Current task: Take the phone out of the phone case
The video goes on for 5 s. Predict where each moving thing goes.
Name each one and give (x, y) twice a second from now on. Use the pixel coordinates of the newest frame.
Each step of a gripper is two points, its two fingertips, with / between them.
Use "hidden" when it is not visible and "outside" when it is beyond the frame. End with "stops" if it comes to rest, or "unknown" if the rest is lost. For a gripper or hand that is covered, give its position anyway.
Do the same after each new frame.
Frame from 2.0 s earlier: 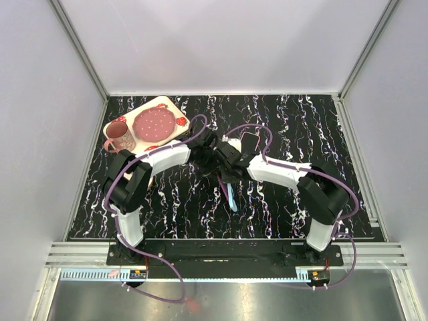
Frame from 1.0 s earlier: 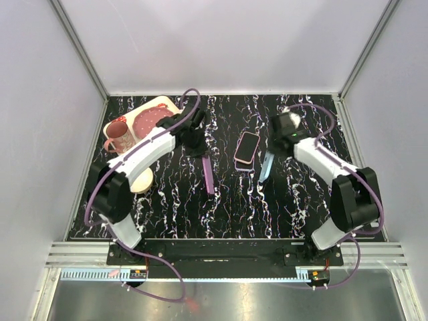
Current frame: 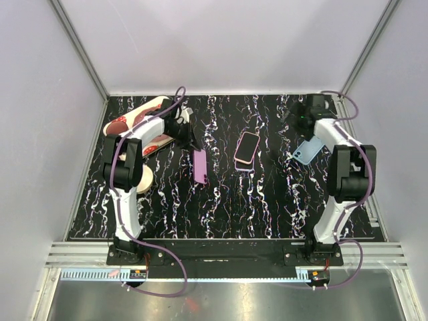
purple phone: (200, 167) (194, 176) (191, 181) stops
pink phone case: (247, 148) (247, 148) (247, 148) (245, 147) (244, 147) (244, 147) (244, 147) (244, 147) (244, 148) (241, 147) (236, 149)
black phone: (247, 147) (247, 147) (247, 147) (245, 147) (244, 146) (244, 146) (244, 146) (244, 146) (244, 147) (241, 147) (236, 149)
robot's left gripper: (200, 150)/(200, 150) (176, 166)/(192, 158) (171, 156)/(188, 148) (173, 159)/(190, 152) (182, 161)/(200, 155) (182, 161)/(200, 155) (182, 162)/(201, 155) (183, 163)/(201, 156) (183, 163)/(201, 156) (197, 158)/(212, 150) (217, 163)/(229, 156)
robot's right gripper: (282, 123)/(298, 135) (250, 140)/(267, 148) (240, 139)/(258, 145) (248, 138)/(253, 140) (243, 138)/(262, 144) (239, 141)/(258, 146) (238, 141)/(256, 145) (236, 142)/(255, 145) (238, 142)/(253, 144) (236, 137)/(251, 141) (229, 139)/(243, 144)

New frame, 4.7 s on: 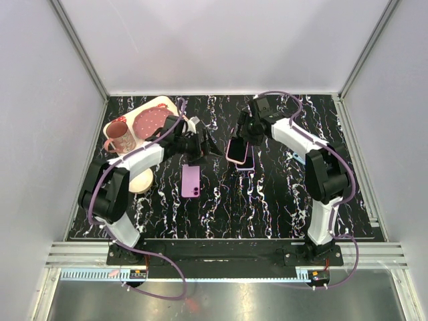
pink phone case: (238, 147) (233, 151) (233, 153) (224, 144) (223, 140) (222, 137) (221, 130) (220, 116) (219, 108) (218, 112) (216, 124)
black phone: (238, 147) (233, 151) (233, 153) (224, 144) (223, 139) (222, 137) (221, 130) (220, 116) (219, 108) (218, 112) (216, 124)
robot's left gripper: (209, 163)/(222, 155) (223, 164)/(233, 158) (232, 156)/(233, 156) (224, 151)/(225, 150) (224, 147)/(224, 146) (224, 145)/(224, 144) (223, 139)/(222, 138) (222, 126)/(221, 125) (222, 118)/(221, 118) (219, 120)/(219, 120) (218, 135)/(218, 134)
robot's right gripper: (232, 138)/(246, 143) (227, 141)/(240, 147) (225, 140)/(241, 147) (230, 126)/(237, 135) (230, 122)/(230, 123) (229, 118)/(229, 119) (226, 110)/(226, 112) (225, 93)/(224, 94) (226, 82)/(225, 83) (224, 83)/(223, 85) (223, 102)/(222, 103)

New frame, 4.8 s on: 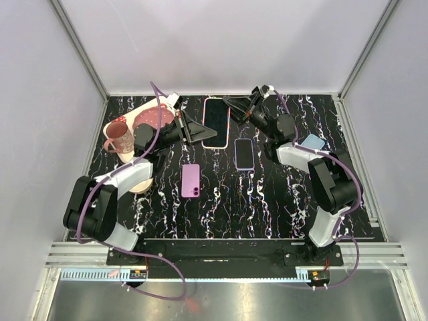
pink phone case: (216, 123) (216, 125) (217, 131) (218, 133) (219, 133) (218, 131) (217, 130) (217, 127) (216, 125) (215, 123) (213, 120)
black phone: (216, 123) (216, 125) (217, 131) (218, 133) (219, 133) (218, 131) (217, 130) (217, 127) (216, 125) (215, 123) (213, 120)
robot's left gripper: (218, 133)/(218, 132) (218, 136)/(217, 135) (218, 143)/(217, 143) (219, 144)/(218, 144) (219, 143)/(219, 143) (219, 141)/(219, 141) (219, 140)/(218, 140) (218, 138)/(218, 137) (217, 135)/(217, 135) (216, 132)/(216, 132) (215, 129)/(215, 129)
robot's right gripper: (223, 99)/(221, 101) (223, 100)/(222, 102) (227, 95)/(224, 99) (232, 94)/(228, 103) (232, 96)/(230, 104) (228, 100)/(226, 106) (225, 102)/(225, 102) (223, 100)/(223, 100) (222, 98)/(222, 98) (222, 97)/(222, 97) (221, 94)/(220, 95)

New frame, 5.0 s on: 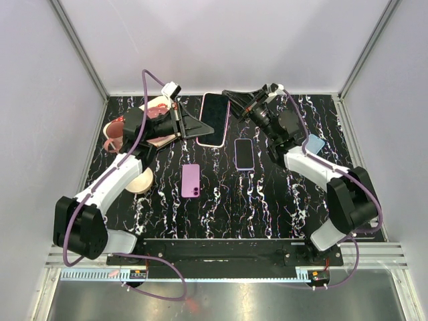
pink phone case: (213, 120) (214, 122) (211, 119) (210, 124) (209, 149) (214, 170) (224, 186) (225, 191) stops
black phone: (213, 120) (214, 122) (211, 119) (210, 123) (209, 149) (213, 170) (222, 186) (222, 191) stops
robot's left gripper: (215, 129)/(215, 128) (215, 130)/(214, 129) (212, 128)/(211, 128) (211, 129)/(211, 128) (210, 139)/(212, 131) (182, 135)/(198, 125) (183, 158)/(201, 147) (186, 161)/(202, 150) (195, 175)/(212, 165) (203, 182)/(217, 172) (210, 178)/(217, 173)
robot's right gripper: (221, 95)/(220, 96) (222, 105)/(222, 109) (215, 106)/(214, 110) (214, 109)/(214, 110) (209, 136)/(210, 137) (221, 157)/(222, 157) (226, 171)/(230, 171) (223, 179)/(227, 179) (221, 180)/(225, 180) stops

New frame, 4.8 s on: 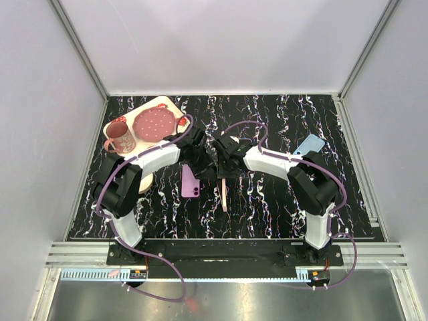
pink phone case: (223, 191) (224, 191) (224, 191) (223, 192) (249, 173) (273, 149) (275, 140) stops
black phone: (221, 191) (221, 191) (217, 190) (212, 191) (211, 197) (209, 205) (208, 206) (209, 207) (210, 212) stops
robot's left gripper: (210, 179)/(217, 173) (210, 177)/(215, 173) (203, 177)/(211, 173) (203, 183)/(207, 181) (208, 187)/(209, 186) (219, 197)/(220, 197) (219, 192)/(219, 192) (211, 190)/(224, 189) (205, 172)/(221, 171) (203, 166)/(219, 162) (204, 176)/(217, 165)
robot's right gripper: (219, 180)/(224, 180) (220, 179)/(224, 179) (219, 178)/(222, 178) (222, 180)/(225, 180) (251, 171)/(252, 171) (278, 128)/(280, 128) (278, 116)/(296, 123) (247, 142)/(266, 147) (236, 157)/(256, 159) (236, 160)/(254, 158) (233, 163)/(250, 162)

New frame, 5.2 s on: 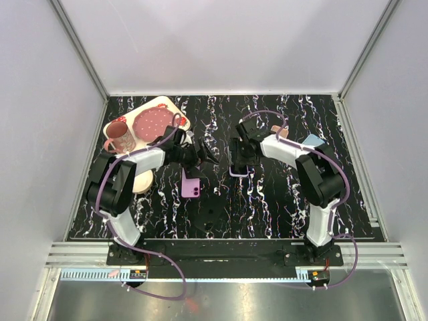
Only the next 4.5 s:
phone in lavender case: (239, 160) (232, 163) (225, 162) (220, 155) (219, 145) (219, 135) (219, 131) (219, 129) (219, 127) (219, 117)
robot's left gripper: (206, 176)/(219, 163) (211, 169)/(224, 157) (224, 164)/(225, 162) (218, 156)/(219, 154) (219, 124)/(219, 123) (218, 121)/(218, 120) (217, 117)/(217, 116) (217, 116)/(217, 115) (217, 114)/(217, 113) (217, 101)/(216, 100)
robot's right gripper: (230, 165)/(246, 166) (222, 169)/(237, 172) (221, 169)/(236, 173) (224, 154)/(239, 160) (227, 143)/(230, 149) (227, 137)/(227, 142) (230, 138)/(230, 143) (230, 140)/(230, 140) (231, 138)/(231, 138) (230, 129)/(230, 129)

